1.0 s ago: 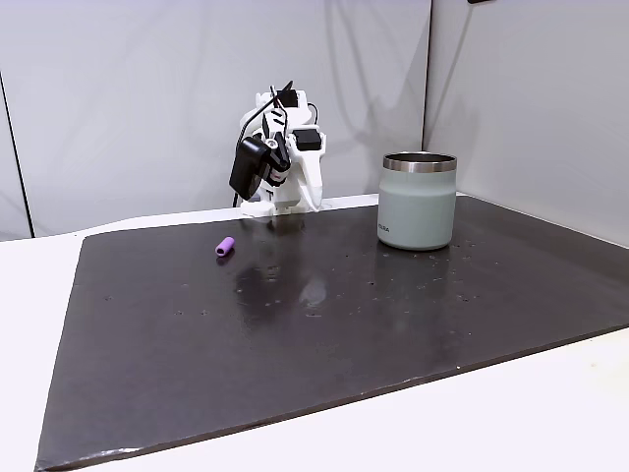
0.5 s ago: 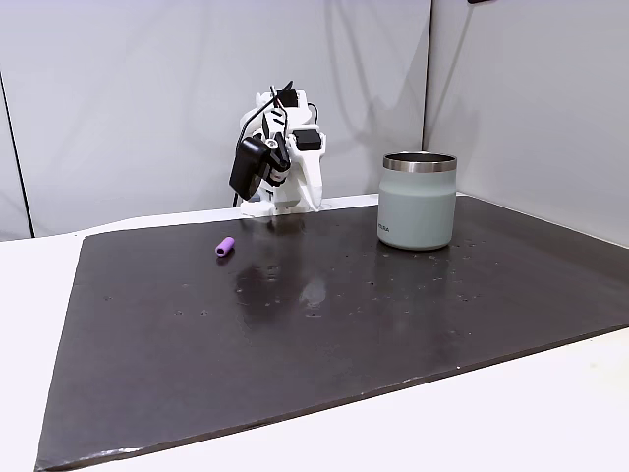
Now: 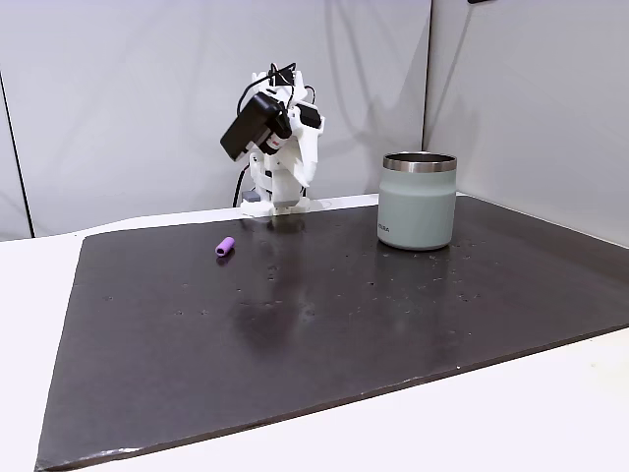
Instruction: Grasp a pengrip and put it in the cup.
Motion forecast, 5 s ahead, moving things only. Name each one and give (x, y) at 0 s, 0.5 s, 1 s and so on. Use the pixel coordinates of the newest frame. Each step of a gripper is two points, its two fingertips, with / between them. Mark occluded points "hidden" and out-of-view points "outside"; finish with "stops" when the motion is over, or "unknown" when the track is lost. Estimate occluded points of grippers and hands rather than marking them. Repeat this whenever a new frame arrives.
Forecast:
purple pen grip: (225, 247) (225, 247) (225, 247) (225, 247) (225, 247) (225, 247) (219, 246) (229, 222) (267, 166) (352, 120) (397, 110)
white robot gripper: (306, 187)/(309, 184) (259, 177)/(263, 175) (230, 188)/(243, 188) (211, 212)/(241, 214) (210, 231)/(238, 232) (209, 249)/(235, 250) (209, 251)/(225, 250) (224, 226)/(233, 225) (260, 168)/(271, 168) (347, 122)/(357, 120) (392, 112)/(404, 109)

